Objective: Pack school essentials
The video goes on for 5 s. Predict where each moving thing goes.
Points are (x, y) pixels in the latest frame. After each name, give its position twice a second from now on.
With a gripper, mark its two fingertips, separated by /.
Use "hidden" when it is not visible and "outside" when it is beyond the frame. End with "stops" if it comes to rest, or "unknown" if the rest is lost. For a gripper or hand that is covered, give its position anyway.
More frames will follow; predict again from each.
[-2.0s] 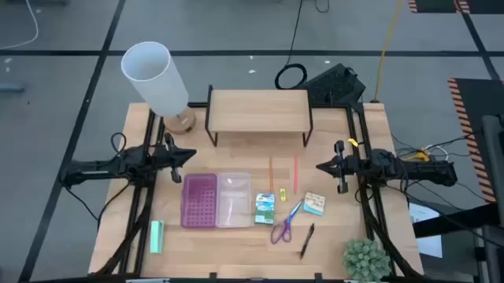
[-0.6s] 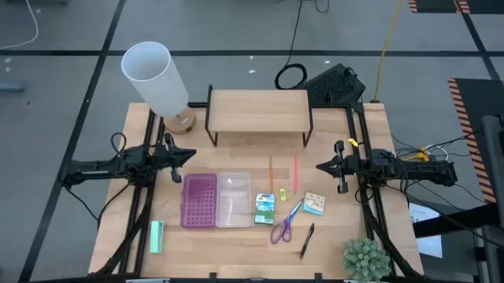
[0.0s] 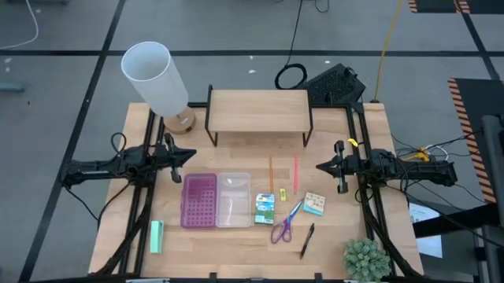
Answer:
robot's right gripper: (315, 168)/(315, 168) (315, 168)/(315, 168) (315, 168)/(315, 168) (315, 168)/(315, 168) (319, 165)/(319, 165) (319, 156)/(319, 156) (311, 146)/(311, 146) (317, 141)/(317, 141) (311, 141)/(311, 141) stops

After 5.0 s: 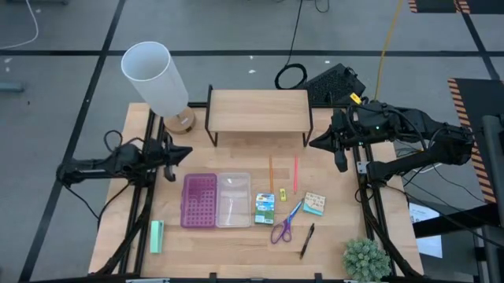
robot's left gripper: (193, 149)/(193, 150) (180, 130)/(180, 130) (183, 106)/(183, 107) (207, 123)/(207, 123) (219, 129)/(219, 129) (220, 129)/(220, 129) (221, 129)/(221, 130) stops
robot's right gripper: (310, 144)/(310, 144) (310, 144)/(310, 144) (310, 144)/(310, 144) (310, 144)/(310, 144) (291, 146)/(291, 146) (288, 159)/(289, 159) (293, 168)/(301, 167) (292, 173)/(302, 174) (294, 175)/(301, 175) (294, 173)/(300, 173) (298, 175)/(300, 175)

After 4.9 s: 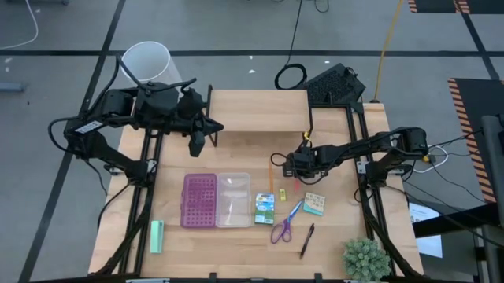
pink pencil: (297, 174) (298, 172) (297, 174) (282, 182) (274, 185) (283, 174) (290, 162) (287, 150) (287, 147) (287, 144) (287, 141)
robot's left gripper: (224, 127)/(224, 127) (224, 127)/(224, 127) (224, 127)/(224, 127) (223, 128)/(223, 128) (222, 136)/(226, 141) (242, 151)/(248, 155) (249, 142)/(262, 149) (266, 128)/(283, 144) (282, 122)/(299, 137) (286, 124)/(295, 132) (290, 123)/(294, 127)
robot's right gripper: (297, 175)/(300, 175) (299, 176)/(299, 176) (294, 175)/(294, 175) (278, 185)/(278, 185) (275, 186)/(275, 186) (286, 173)/(286, 173) (291, 163)/(291, 162) (288, 152)/(288, 152) (289, 147)/(289, 147) (290, 142)/(290, 142) (287, 143)/(287, 143)

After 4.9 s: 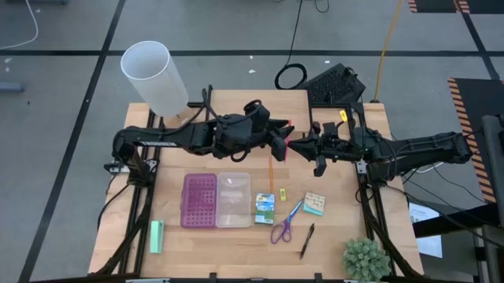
pink pencil: (287, 141) (287, 140) (284, 140) (272, 145) (239, 158) (236, 176) (232, 193) (232, 197) (232, 198) (230, 200) (228, 201)
robot's left gripper: (289, 122)/(294, 127) (292, 125)/(292, 126) (293, 127)/(293, 127) (277, 126)/(277, 126) (236, 146)/(237, 146) (232, 169)/(233, 169) (232, 177)/(233, 177) (231, 181)/(232, 181) (228, 180)/(235, 180) (223, 178)/(230, 178) (219, 172)/(225, 173)
robot's right gripper: (288, 143)/(288, 143) (287, 141)/(287, 141) (288, 142)/(288, 135) (292, 156)/(291, 142) (303, 164)/(301, 150) (304, 167)/(302, 154) (304, 170)/(304, 161) (303, 167)/(305, 158) (304, 168)/(305, 159) (305, 171)/(307, 164) (306, 175)/(310, 169)

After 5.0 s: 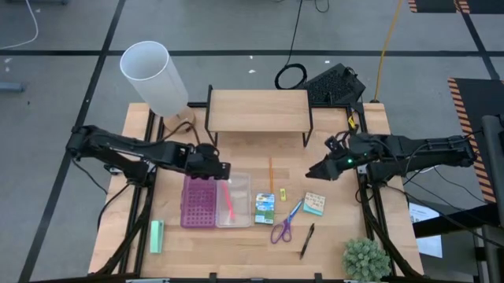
robot's left gripper: (219, 172)/(225, 173) (219, 173)/(225, 175) (219, 179)/(224, 182) (214, 173)/(218, 177) (211, 173)/(216, 177) stops
robot's right gripper: (306, 175)/(310, 169) (310, 180)/(320, 181) (300, 171)/(311, 174) (281, 168)/(291, 172) (265, 157)/(279, 157) (253, 158)/(267, 159) (260, 173)/(276, 171) (267, 176)/(283, 171) (270, 178)/(285, 171) (273, 180)/(286, 174) (277, 178)/(287, 174)

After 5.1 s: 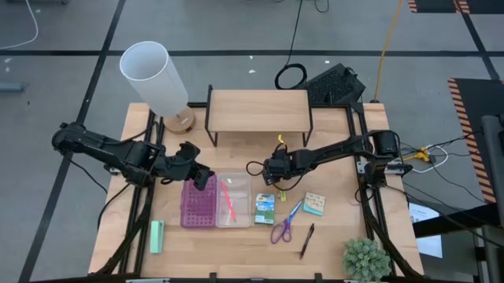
orange pencil: (275, 177) (276, 177) (276, 178) (275, 182) (271, 183) (271, 184) (265, 168) (266, 142) (268, 133) stops
robot's left gripper: (210, 169)/(215, 173) (210, 169)/(215, 173) (210, 168)/(215, 173) (201, 168)/(207, 172) (204, 172)/(209, 175) (217, 173)/(222, 181) (225, 167)/(227, 176) (229, 155)/(230, 167) (228, 139)/(229, 148) (232, 121)/(230, 136) (257, 113)/(253, 127)
robot's right gripper: (279, 179)/(288, 175) (283, 179)/(287, 178) (277, 178)/(277, 178) (265, 180)/(265, 179) (264, 179)/(264, 179) (270, 184)/(270, 184) (265, 166)/(265, 166) (267, 139)/(267, 138) (268, 130)/(268, 130) stops

